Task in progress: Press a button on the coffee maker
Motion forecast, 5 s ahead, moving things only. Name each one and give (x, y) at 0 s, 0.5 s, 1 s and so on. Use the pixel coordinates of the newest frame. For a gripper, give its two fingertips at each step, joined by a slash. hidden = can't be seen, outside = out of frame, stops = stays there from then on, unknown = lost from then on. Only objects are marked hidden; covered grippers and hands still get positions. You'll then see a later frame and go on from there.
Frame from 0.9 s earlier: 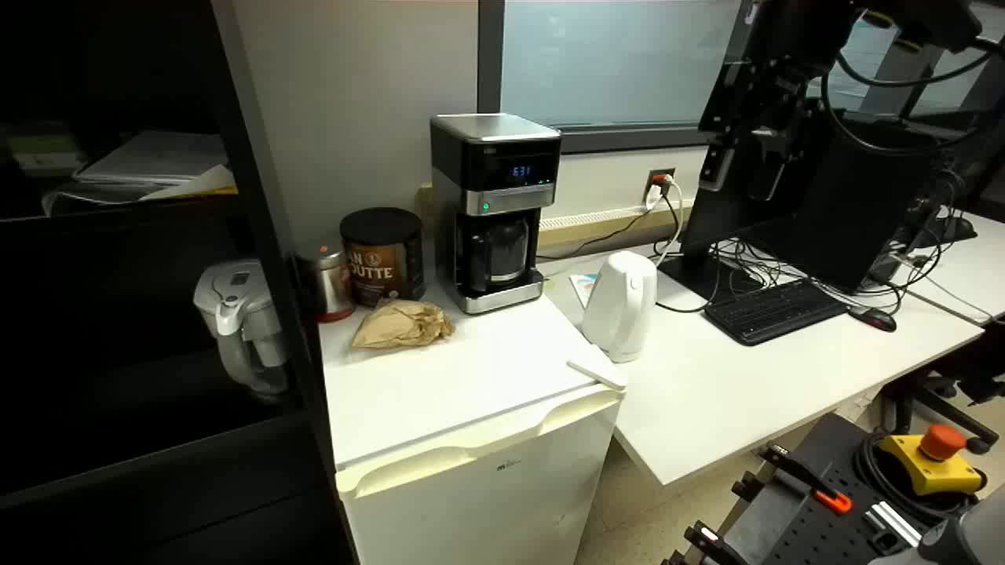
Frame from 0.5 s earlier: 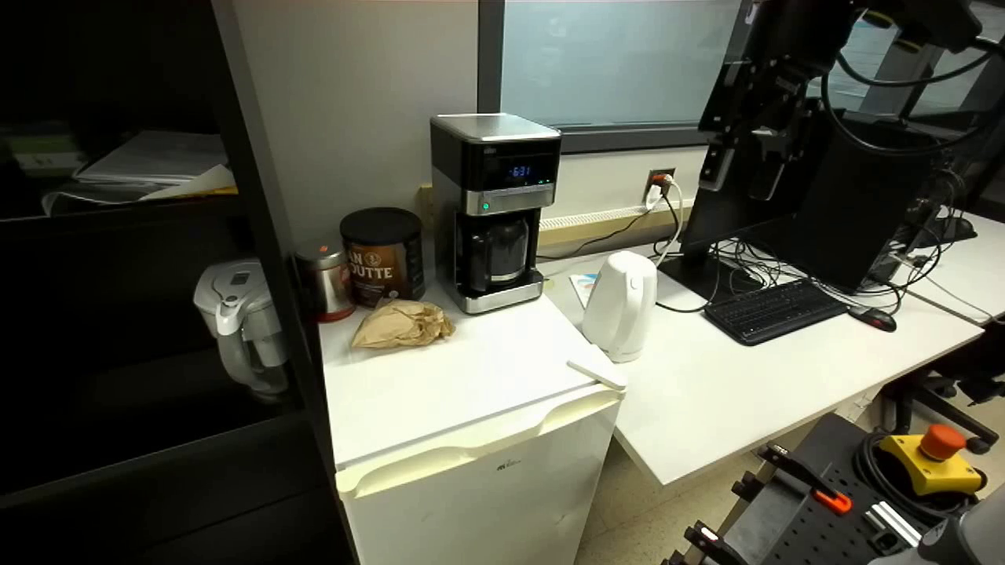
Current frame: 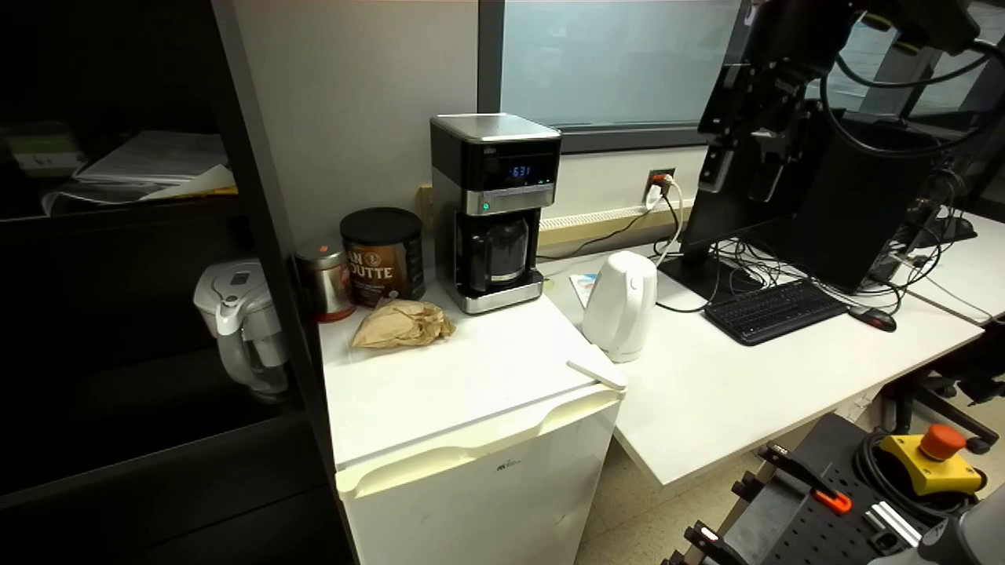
gripper: (757, 199)/(709, 193) (715, 222)/(672, 222) (662, 223)/(630, 236) (618, 220)/(600, 234) (583, 225)/(582, 226) (572, 204)/(571, 205) (557, 189)/(556, 190) (540, 191)/(539, 192) (535, 194)/(534, 195) (532, 194)/(531, 195) (543, 205)/(542, 206)

